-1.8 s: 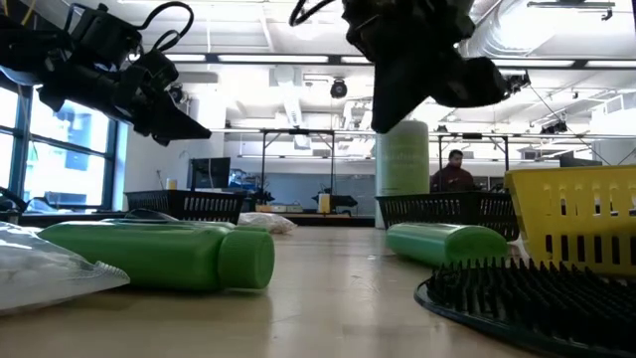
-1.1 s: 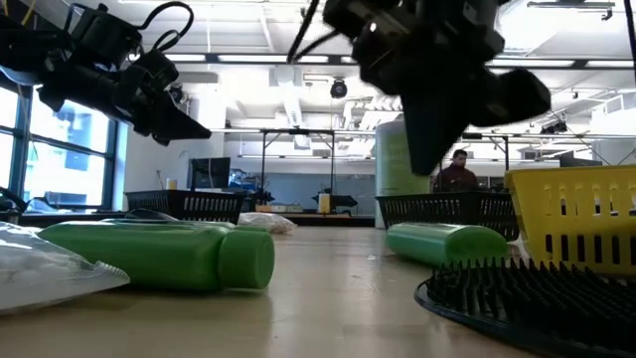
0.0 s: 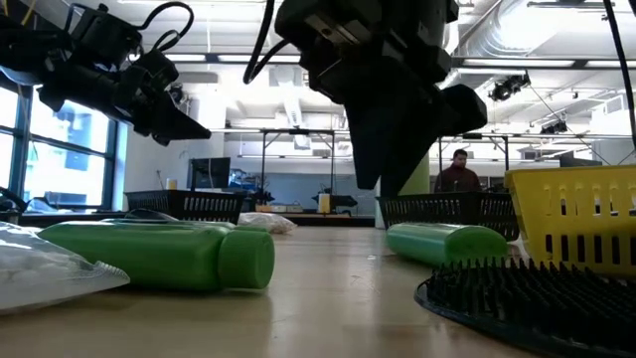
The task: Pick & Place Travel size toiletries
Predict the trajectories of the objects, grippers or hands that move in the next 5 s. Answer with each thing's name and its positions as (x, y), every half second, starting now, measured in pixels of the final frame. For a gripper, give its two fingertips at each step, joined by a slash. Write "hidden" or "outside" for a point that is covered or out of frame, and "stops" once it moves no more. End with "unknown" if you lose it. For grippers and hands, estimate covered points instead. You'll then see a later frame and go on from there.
small green bottle: (445, 245) (445, 245) (445, 245) (446, 245) (447, 245) (444, 244) (414, 129) (418, 132) (455, 174) (450, 176) hidden
robot's right gripper: (368, 191)/(386, 197) (385, 202)/(428, 209) (388, 209)/(429, 213) (399, 262)/(439, 258) (407, 263)/(437, 259) (407, 259)/(433, 256) (387, 143)/(408, 148) (403, 141)/(419, 138) (440, 182)/(453, 173) (434, 186)/(447, 178) (431, 188)/(448, 179)

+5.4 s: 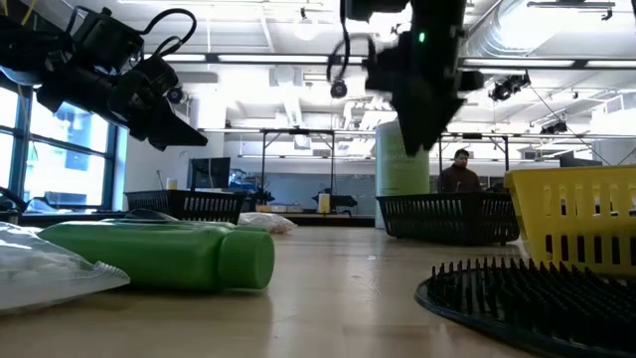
robot's left gripper: (205, 141)/(205, 141) (206, 141)/(206, 141) (206, 142)/(206, 142) (206, 141)/(206, 141) (207, 139)/(207, 139) (213, 134)/(213, 134) (225, 126)/(225, 126) (246, 125)/(246, 125) (269, 136)/(269, 136) (284, 150)/(284, 150) (289, 162)/(289, 162)
robot's right gripper: (415, 157)/(429, 152) (405, 95)/(406, 95) (350, 115)/(350, 115) (349, 96)/(349, 96) (353, 94)/(353, 95) (360, 90)/(361, 90) (379, 92)/(380, 92) (408, 97)/(408, 97) (438, 72)/(438, 72) (444, 87)/(444, 87) (445, 91)/(445, 92)

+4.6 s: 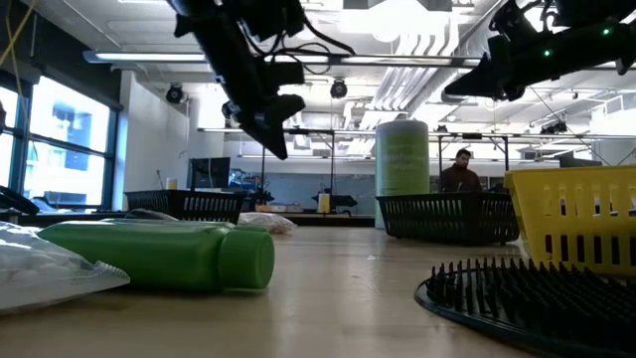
clear bag of cotton balls: (264, 223) (264, 223) (264, 223) (264, 223) (264, 223) (264, 223) (264, 223) (263, 221) (284, 198) (292, 153) (270, 117)
robot's left gripper: (283, 156)/(283, 156) (289, 162)/(289, 162) (284, 161)/(292, 165) (284, 159)/(294, 168) (272, 200)/(281, 218) (269, 209)/(277, 222) (272, 215)/(275, 221) (274, 218)/(274, 218) (302, 189)/(302, 189) (308, 139)/(308, 139) (289, 105)/(289, 105)

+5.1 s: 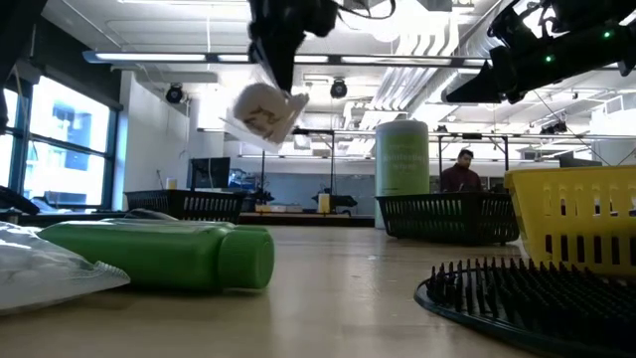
clear bag of cotton balls: (264, 110) (202, 70) (78, 30) hidden hidden hidden hidden hidden hidden hidden hidden
robot's left gripper: (284, 99)/(284, 99) (241, 58)/(241, 58) outside outside outside outside outside (100, 83)/(100, 82) (137, 87)/(137, 87) (159, 129)/(159, 129) (174, 150)/(174, 150)

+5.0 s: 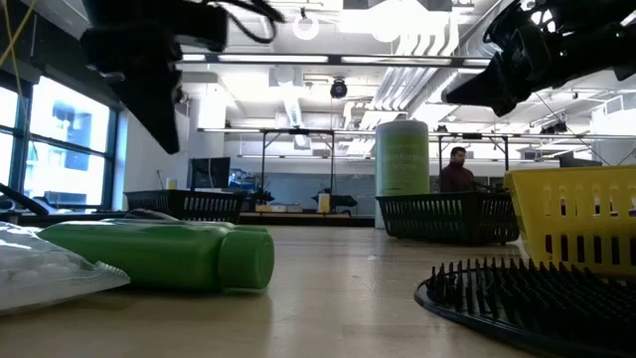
robot's left gripper: (174, 150)/(174, 150) (144, 153)/(144, 153) (156, 119)/(156, 119) (165, 128)/(157, 126) (182, 115)/(164, 104) (179, 147)/(152, 136) (174, 196)/(137, 187) (162, 231)/(119, 229) (166, 230)/(124, 229) (170, 236)/(128, 238) (172, 244)/(129, 245)
robot's right gripper: (445, 98)/(445, 98) (432, 95)/(432, 95) (427, 90)/(427, 90) stops

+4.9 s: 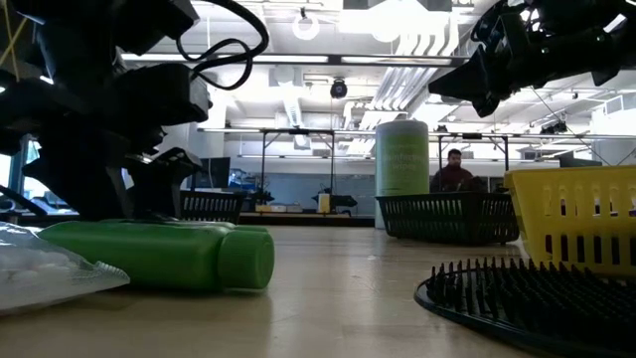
dark toiletry tube: (155, 225) (155, 225) (155, 227) (155, 227) (187, 184) (218, 141) (264, 108) (274, 101) stops
robot's left gripper: (173, 244)/(130, 245) (164, 245)/(134, 245) (161, 245)/(136, 245) (162, 245)/(138, 245) (172, 208)/(152, 208) (210, 145)/(201, 147) (256, 115)/(258, 115) (261, 110)/(263, 110) stops
robot's right gripper: (428, 88)/(427, 88) (428, 88)/(428, 88) (428, 88)/(427, 88) (428, 88)/(428, 88) (428, 88)/(428, 88) (427, 74)/(427, 74) (427, 60)/(427, 60) (411, 63)/(411, 64) (393, 74)/(394, 102) (353, 70)/(354, 99) (314, 75)/(316, 104)

